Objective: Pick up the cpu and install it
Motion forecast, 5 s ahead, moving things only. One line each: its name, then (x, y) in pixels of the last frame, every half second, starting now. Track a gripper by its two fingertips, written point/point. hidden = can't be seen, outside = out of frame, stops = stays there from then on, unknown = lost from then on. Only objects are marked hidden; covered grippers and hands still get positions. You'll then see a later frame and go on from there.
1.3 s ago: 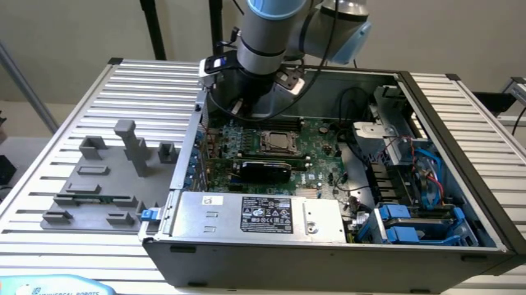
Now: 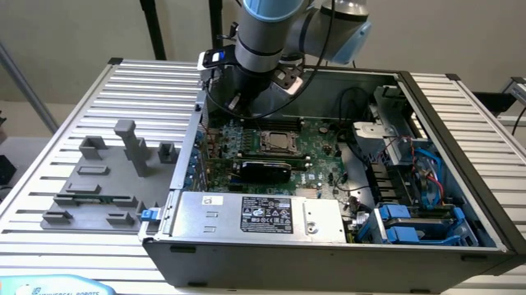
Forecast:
gripper: (242, 114)/(243, 114) (243, 112)/(243, 111) (244, 110)/(245, 110) (248, 111)/(248, 111) (254, 112)/(255, 111) (264, 113)/(264, 112) (268, 113)/(268, 113) (268, 116)/(268, 115) (267, 119)/(267, 118) (265, 122)/(265, 121) (264, 124)/(264, 124)

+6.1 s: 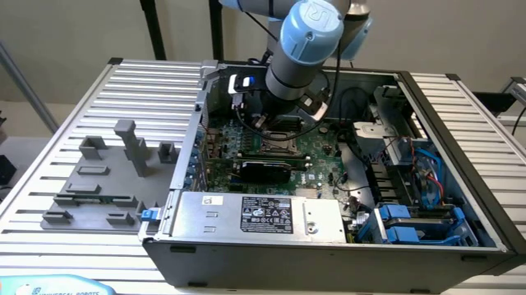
gripper: (264, 126)/(265, 126) (266, 126)/(267, 126) (269, 127)/(269, 127) (272, 127)/(272, 127) (274, 128)/(274, 127) (277, 128)/(277, 128) (279, 129)/(279, 129) (280, 130)/(280, 130) (279, 130)/(279, 130) (274, 129)/(275, 129) (274, 128)/(274, 128)

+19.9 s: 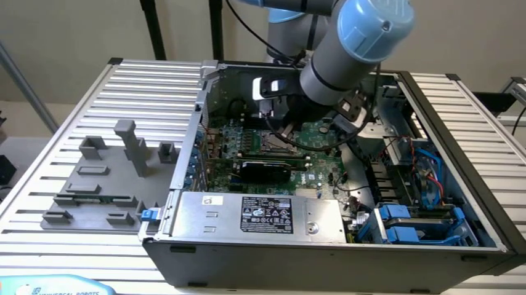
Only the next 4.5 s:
gripper: (281, 136)/(281, 136) (279, 138)/(279, 137) (277, 139)/(277, 139) (271, 140)/(271, 140) (267, 141)/(268, 141) (263, 142)/(264, 142) stops

